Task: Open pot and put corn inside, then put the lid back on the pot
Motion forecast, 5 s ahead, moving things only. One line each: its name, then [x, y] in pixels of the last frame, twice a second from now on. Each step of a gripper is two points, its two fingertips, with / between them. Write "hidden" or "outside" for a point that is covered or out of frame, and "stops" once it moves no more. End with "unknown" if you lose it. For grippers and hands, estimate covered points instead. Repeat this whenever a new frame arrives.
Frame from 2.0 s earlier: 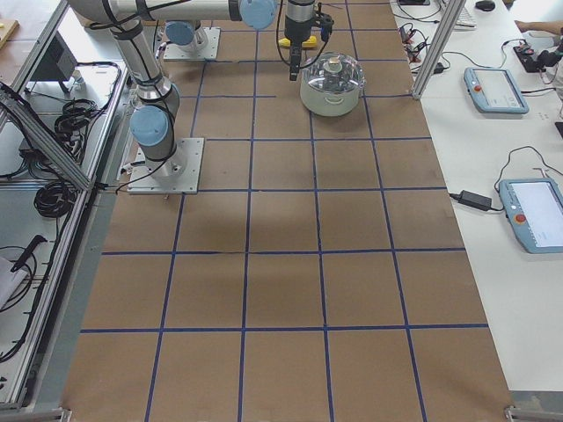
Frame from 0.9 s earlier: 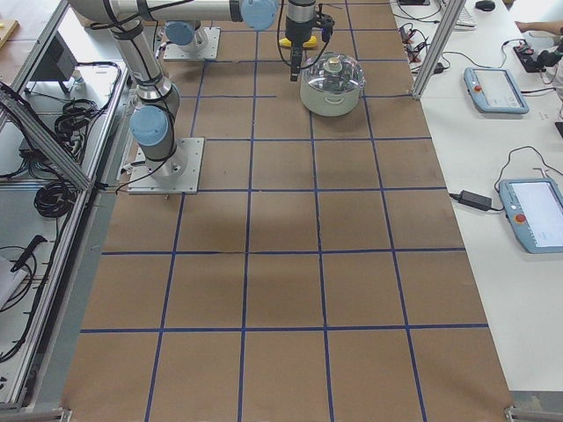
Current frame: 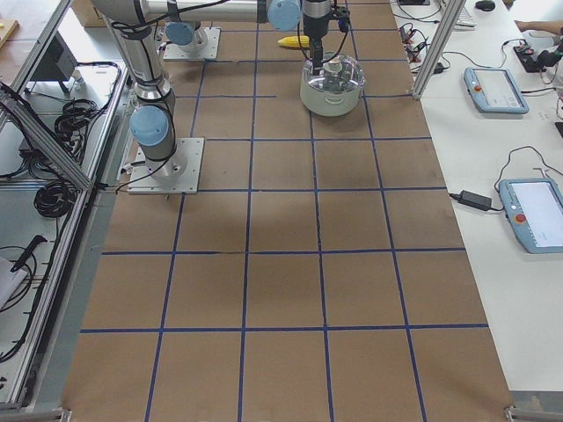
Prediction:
glass pot lid: [333, 72] [333, 72] [333, 72] [333, 72] [333, 72] [334, 72] [334, 72] [334, 72] [335, 67] [339, 67] [347, 77]
robot's left gripper: outside outside outside outside outside outside [311, 18]/[312, 28] [313, 27]/[313, 38] [312, 28]/[312, 38] [308, 31]/[308, 42] [305, 34]/[306, 44]
robot's right gripper: [313, 58]/[316, 74] [326, 42]/[333, 56] [329, 46]/[336, 60] [331, 50]/[339, 65] [332, 56]/[340, 70] [333, 59]/[339, 71] [333, 61]/[339, 71] [334, 62]/[338, 70] [335, 58]/[340, 65] [342, 52]/[346, 60] [359, 65]/[362, 74]

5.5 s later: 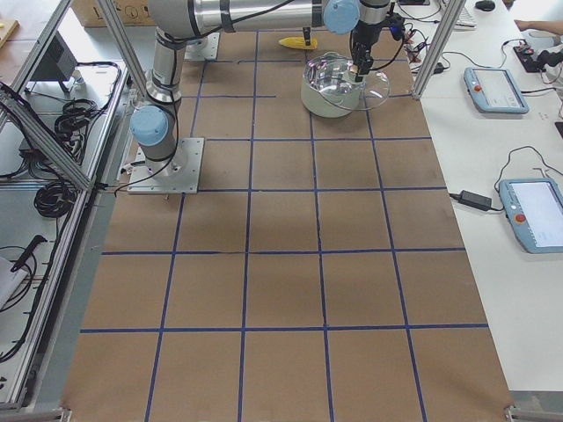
glass pot lid: [355, 86] [336, 82] [321, 79] [312, 80] [304, 81] [302, 81] [302, 81] [303, 81] [307, 78] [313, 75] [322, 72]
yellow corn cob: [298, 42] hidden hidden hidden [321, 44] [324, 53] [329, 67] [332, 80] stops
robot's left gripper: [307, 37]/[308, 42] [308, 25]/[308, 28] [307, 5]/[308, 7] [314, 12]/[315, 13] [326, 33]/[328, 35] [340, 48]/[342, 50] [344, 57]/[346, 58] [342, 50]/[349, 58] [341, 30]/[346, 41] [316, 1]/[319, 9] outside
robot's right gripper: [356, 71]/[359, 80] [344, 65]/[347, 75] [321, 66]/[324, 76] [307, 66]/[309, 76] [306, 67]/[308, 77] [307, 67]/[309, 77] [307, 67]/[309, 77] [308, 67]/[310, 77] [310, 64]/[311, 73] [317, 61]/[319, 70] [323, 63]/[326, 72]

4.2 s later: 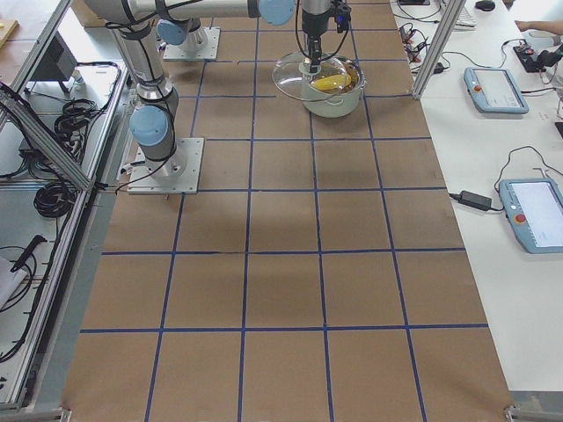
glass pot lid: [308, 76] [316, 74] [325, 71] [330, 69] stops
robot's left gripper: [335, 20]/[338, 29] outside/[309, 2] outside stops
robot's right gripper: [313, 62]/[314, 72] [318, 61]/[320, 70] [327, 62]/[330, 70] [330, 59]/[334, 67] [330, 60]/[333, 68] [330, 58]/[333, 66] [329, 60]/[333, 68] [331, 60]/[335, 67] stops

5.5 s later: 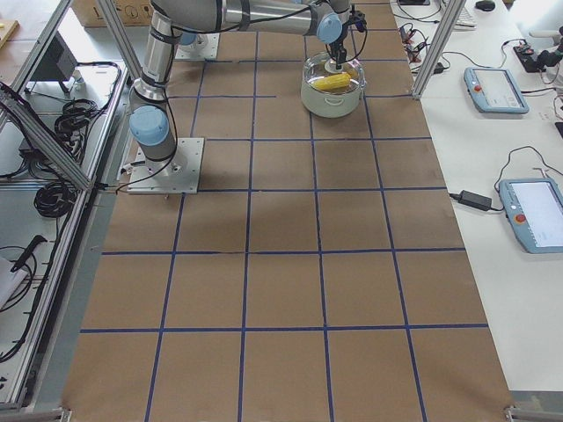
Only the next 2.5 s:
robot's right gripper: [334, 59]/[338, 68] [334, 53]/[340, 68] [342, 54]/[348, 69] [341, 59]/[346, 75] [323, 60]/[326, 78] [300, 54]/[302, 72]

